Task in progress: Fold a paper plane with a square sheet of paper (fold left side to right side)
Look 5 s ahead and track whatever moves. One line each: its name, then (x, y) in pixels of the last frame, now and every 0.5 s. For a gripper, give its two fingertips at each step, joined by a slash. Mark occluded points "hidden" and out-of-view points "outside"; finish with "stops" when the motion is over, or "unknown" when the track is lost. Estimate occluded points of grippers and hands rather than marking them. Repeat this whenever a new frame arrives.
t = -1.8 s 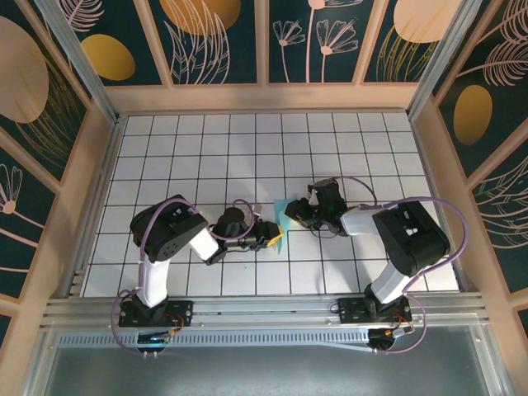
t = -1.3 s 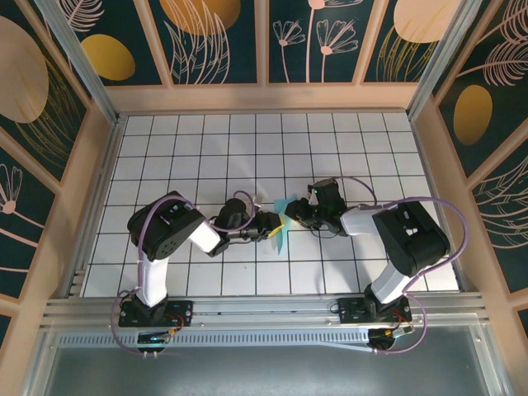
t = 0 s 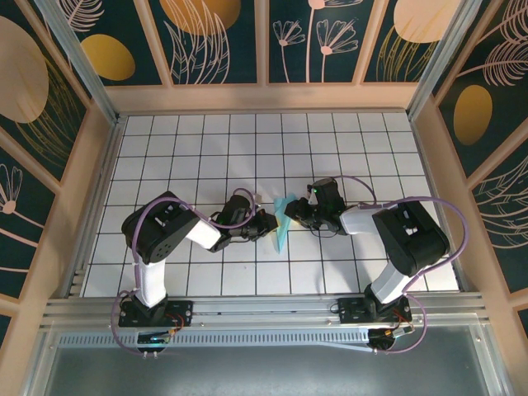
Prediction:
robot's left gripper: (278, 224)/(279, 224) (279, 225)/(279, 225) (279, 225)/(279, 225) (279, 224)/(279, 224) (279, 224)/(279, 224) (280, 224)/(280, 224) (278, 223)/(281, 221) (277, 212)/(278, 212) (289, 228)/(289, 228) (287, 231)/(287, 231) (284, 233)/(284, 233)
robot's right gripper: (285, 213)/(291, 217) (285, 213)/(291, 217) (287, 212)/(293, 215) (287, 204)/(287, 204) (288, 210)/(288, 210) stops

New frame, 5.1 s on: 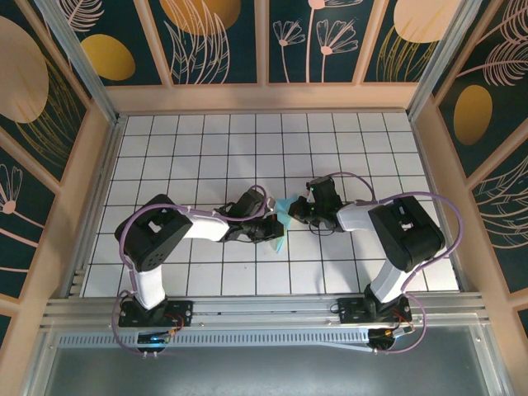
robot's right gripper: (290, 213)/(290, 213) (290, 213)/(290, 213) (292, 219)/(293, 219) (289, 218)/(289, 218) (290, 216)/(290, 216) (292, 209)/(292, 209) (295, 202)/(295, 202) (299, 194)/(299, 194) (312, 182)/(312, 182) (287, 210)/(287, 210) (286, 215)/(286, 215)

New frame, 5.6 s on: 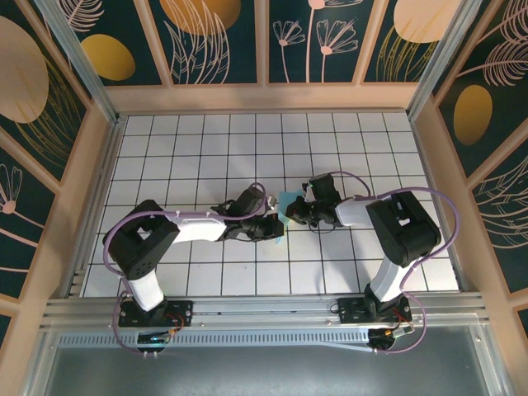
robot's left gripper: (283, 233)/(283, 233) (285, 235)/(285, 235) (284, 237)/(284, 237) (284, 239)/(284, 239) (283, 240)/(283, 240) (285, 242)/(285, 242) (285, 244)/(285, 244) (285, 228)/(285, 228) stops
robot's right gripper: (286, 216)/(286, 216) (286, 216)/(286, 216) (286, 216)/(286, 216) (286, 216)/(286, 216) (285, 215)/(285, 216) (285, 215)/(285, 216) (285, 215)/(285, 215) (284, 215)/(284, 215) (284, 214)/(284, 215) (287, 200)/(287, 200) (290, 204)/(290, 204)

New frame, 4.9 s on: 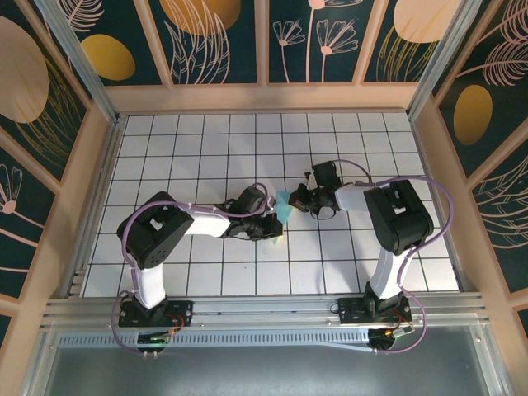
robot's left gripper: (282, 233)/(282, 233) (290, 216)/(290, 216) (289, 222)/(289, 222) (288, 224)/(288, 224) (287, 228)/(287, 228) (283, 234)/(283, 234) (282, 237)/(282, 237) (279, 241)/(279, 241) (272, 247)/(272, 247) (259, 224)/(262, 224) (233, 212)/(245, 212)
robot's right gripper: (289, 204)/(289, 204) (290, 204)/(290, 204) (290, 204)/(290, 204) (290, 203)/(290, 204) (290, 204)/(290, 204) (290, 204)/(290, 204) (290, 204)/(290, 204) (290, 204)/(290, 204) (290, 202)/(290, 202) (289, 185)/(298, 189) (279, 200)/(294, 202)

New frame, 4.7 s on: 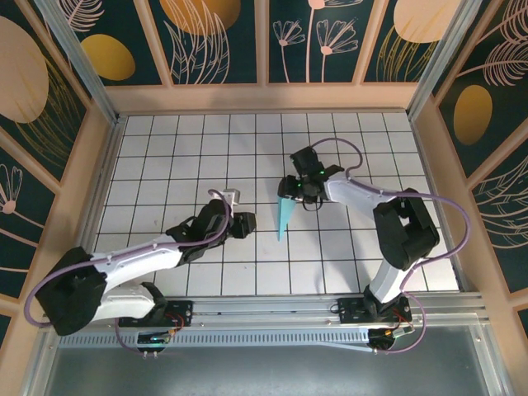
light blue folded paper: (285, 209) (284, 208) (284, 205) (261, 199) (260, 202) (265, 207) (268, 210) stops
robot's left gripper: (244, 217)/(254, 217) (230, 213)/(242, 213) (214, 209)/(230, 208) (196, 200)/(217, 195) stops
robot's right gripper: (283, 193)/(297, 196) (282, 204)/(295, 205) (290, 198)/(290, 198) (273, 194)/(273, 194) (268, 207)/(268, 207) (275, 211)/(275, 212) (275, 208)/(275, 208) (276, 209)/(279, 210) (275, 201)/(286, 202) (269, 218)/(279, 219) (269, 219)/(275, 220)

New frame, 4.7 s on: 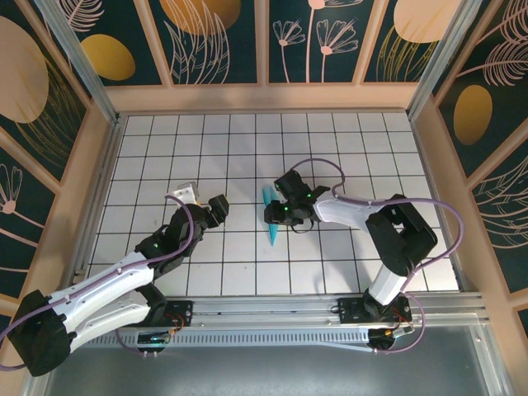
light blue folded paper: (271, 210) (272, 210) (270, 210) (277, 192) (284, 176) (294, 170) (297, 170) stops
robot's left gripper: (199, 202)/(220, 196) (198, 202)/(220, 196) (198, 202)/(220, 196) (198, 202)/(220, 196) (196, 198)/(220, 193) (195, 198)/(219, 193) (198, 201)/(222, 196) (198, 201)/(222, 196) (196, 198)/(221, 193) (196, 189)/(224, 183) (178, 182)/(206, 172)
robot's right gripper: (268, 219)/(277, 220) (270, 220)/(274, 220) (268, 221)/(271, 221) (271, 219)/(271, 219) (285, 181)/(286, 181) (294, 179)/(295, 179) (298, 178)/(298, 178) (295, 179)/(300, 179) (293, 178)/(303, 178) (294, 177)/(305, 177) (300, 170)/(318, 171)

